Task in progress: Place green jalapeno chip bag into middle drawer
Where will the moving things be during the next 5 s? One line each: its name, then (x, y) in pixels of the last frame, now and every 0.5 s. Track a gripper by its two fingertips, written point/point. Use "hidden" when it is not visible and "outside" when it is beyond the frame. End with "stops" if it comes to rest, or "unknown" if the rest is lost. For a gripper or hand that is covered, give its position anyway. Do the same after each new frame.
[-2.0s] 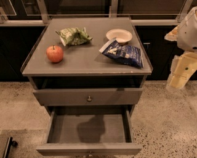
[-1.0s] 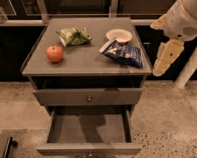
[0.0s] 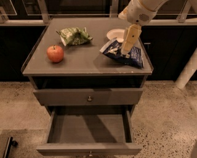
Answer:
robot gripper: (124, 53)/(119, 16) (124, 52)/(121, 15) (118, 48)/(117, 11) (111, 44)/(110, 8) (105, 42)/(105, 7) (100, 42)/(100, 8) (94, 43)/(94, 12) (88, 44)/(89, 15) (86, 46)/(86, 17) (83, 48)/(82, 21) (81, 50)/(79, 24)

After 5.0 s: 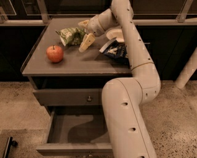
green jalapeno chip bag: (73, 36) (72, 38) (70, 40) (70, 42) (70, 41) (69, 40) (70, 38) (77, 37) (86, 31) (96, 23) (98, 19)
robot gripper: (81, 50)/(79, 24) (78, 46)/(76, 30) (77, 42)/(76, 33) (77, 40)/(76, 35) (76, 39)/(76, 35) (76, 37)/(76, 33) (76, 33)/(75, 30) (84, 32)/(83, 29) (94, 27)/(94, 22) (105, 20)/(106, 14) (109, 16)/(110, 10)

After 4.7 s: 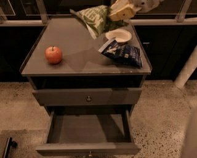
green jalapeno chip bag: (99, 20) (98, 19) (96, 17) (92, 17) (91, 25) (95, 51) (97, 66) (95, 73) (95, 83) (98, 96) (98, 100)
robot gripper: (109, 17)/(110, 11) (109, 16)/(110, 9) (109, 14)/(110, 8) (106, 14)/(107, 8) (105, 24)/(107, 18) (107, 51)/(109, 46) (108, 67)/(110, 61) (106, 74)/(108, 68) (105, 83)/(107, 78) (106, 97)/(108, 93) (106, 102)/(108, 98)

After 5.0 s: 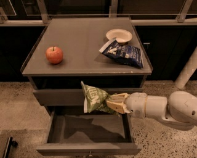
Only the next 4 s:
green jalapeno chip bag: (98, 100) (102, 109) (105, 117) (108, 123) (110, 127) (111, 129) (111, 130) (111, 131) (110, 132)
robot gripper: (106, 102)/(108, 98) (109, 111)/(110, 108) (111, 119)/(113, 116) (113, 124)/(115, 121) (115, 128)/(117, 125) (116, 131)/(118, 128) (116, 132)/(118, 129) (115, 132)/(118, 129) (111, 135)/(118, 127)

